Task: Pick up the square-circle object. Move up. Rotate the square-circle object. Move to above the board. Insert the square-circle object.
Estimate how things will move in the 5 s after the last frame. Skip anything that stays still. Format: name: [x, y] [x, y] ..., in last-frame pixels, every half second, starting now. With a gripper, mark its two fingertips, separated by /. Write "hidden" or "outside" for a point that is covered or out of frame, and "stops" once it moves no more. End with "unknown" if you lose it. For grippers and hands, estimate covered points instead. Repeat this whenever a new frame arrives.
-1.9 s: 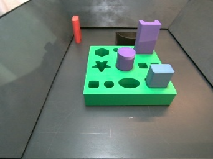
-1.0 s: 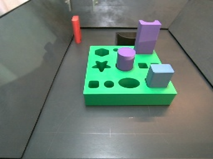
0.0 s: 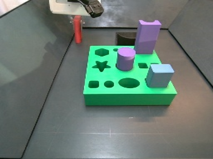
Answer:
red square-circle peg: [78, 29] [77, 29] [79, 24] [81, 18] [82, 13] [85, 11] [88, 10] [91, 9] [92, 19] [93, 30] [93, 35]
gripper: [84, 30]/[73, 30] [82, 30]/[74, 29] [83, 29]/[74, 29] [82, 21]/[74, 21] [89, 13]/[79, 13] outside outside [98, 8]/[88, 8] [98, 22]/[89, 22] [99, 32]/[90, 32] [105, 36]/[85, 36]

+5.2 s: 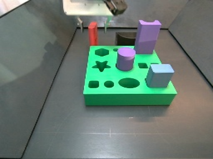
red square-circle peg: [93, 36] [93, 36] [93, 36] [93, 36] [93, 36] [93, 36] [93, 36] [93, 36] [93, 33] [93, 22] [92, 7]
gripper: [105, 32]/[85, 32] [105, 19]/[83, 19] [104, 18]/[83, 16] [102, 19]/[85, 15] [99, 20]/[88, 14] [96, 21]/[91, 14] [93, 21]/[94, 14] [93, 33]/[94, 24] [93, 37]/[94, 33] [92, 22]/[93, 19] [91, 2]/[92, 1]

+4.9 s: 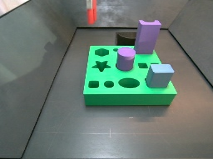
red square-circle peg: [92, 8] [92, 1] hidden hidden hidden hidden hidden hidden [93, 9] [97, 24] [103, 48]
gripper: [91, 6]/[92, 4] outside outside outside outside outside outside outside outside [111, 25]/[94, 26] [117, 56]/[102, 58]

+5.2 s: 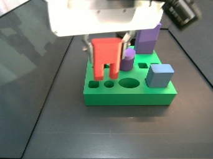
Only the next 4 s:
red square-circle peg: [106, 58] [100, 64] [98, 67] [101, 67] [104, 66] [107, 66] [97, 68] [97, 76] [97, 84]
gripper: [115, 59]/[100, 61] [107, 65]/[91, 67] [108, 68]/[92, 70] [108, 68]/[92, 69] [107, 66]/[92, 68] [116, 66]/[100, 68] [104, 66]/[89, 68] [106, 78]/[91, 81] [106, 85]/[91, 86]

